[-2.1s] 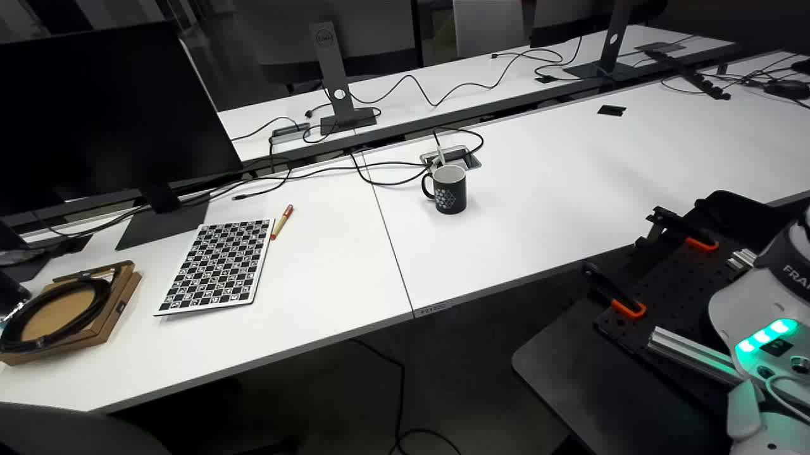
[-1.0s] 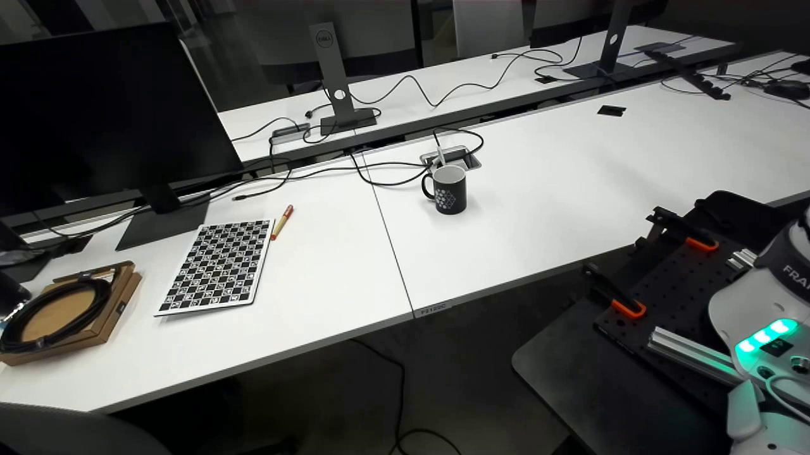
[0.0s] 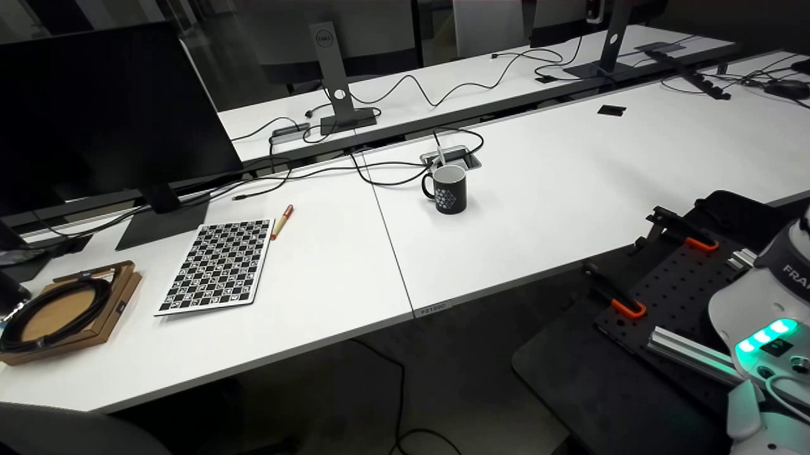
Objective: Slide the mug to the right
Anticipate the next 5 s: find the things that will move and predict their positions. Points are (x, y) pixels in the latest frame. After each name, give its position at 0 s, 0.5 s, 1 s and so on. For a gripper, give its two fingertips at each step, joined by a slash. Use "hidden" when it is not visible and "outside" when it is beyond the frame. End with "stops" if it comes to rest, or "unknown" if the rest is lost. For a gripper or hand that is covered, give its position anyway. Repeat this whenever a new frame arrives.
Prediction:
gripper: outside/(596, 20) (631, 10)/(588, 33) (550, 70)/(518, 94) (530, 109)/(502, 133) (529, 117)/(500, 141) (499, 134)/(470, 157) (491, 141)/(462, 162) (477, 143)/(449, 163) (474, 162)/(446, 178) (474, 163)/(446, 179) (463, 147)/(434, 160)

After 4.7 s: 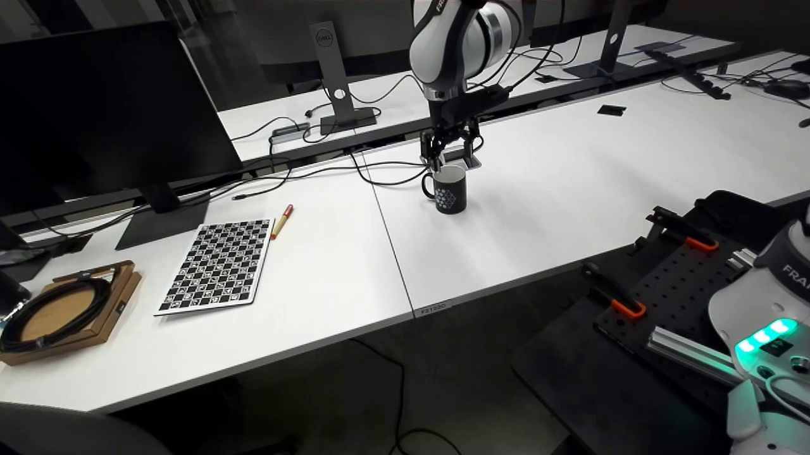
black mug: (448, 190) (448, 190) (448, 190) (448, 190) (448, 190) (448, 190) (451, 186) (459, 181) (473, 174) (491, 165) (510, 159)
gripper: (467, 157)/(438, 171) (470, 141)/(441, 155) (475, 146)/(447, 159) (473, 159)/(445, 172) (476, 172)/(450, 184) (466, 179)/(455, 184) (463, 178)/(460, 180) (475, 172)/(472, 173) (486, 169)/(483, 170) (507, 161)/(504, 161) (525, 155)/(522, 155)

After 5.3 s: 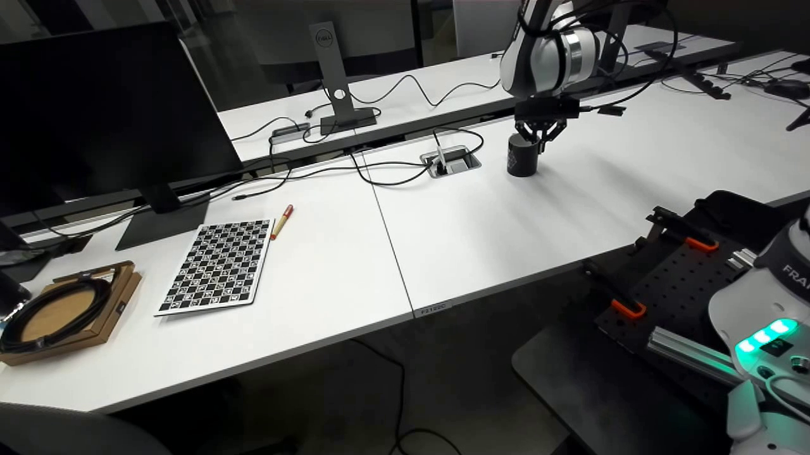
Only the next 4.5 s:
black mug: (523, 155) (534, 153) (545, 151) (557, 148) (563, 146) stops
gripper: (539, 152)/(535, 152) (555, 149)/(552, 149) (564, 148)/(560, 147) (573, 146)/(570, 145) (580, 144)/(576, 144) (586, 147)/(571, 146) (594, 142)/(561, 139) (595, 124)/(561, 122) (584, 95)/(550, 92) (535, 87)/(500, 89)

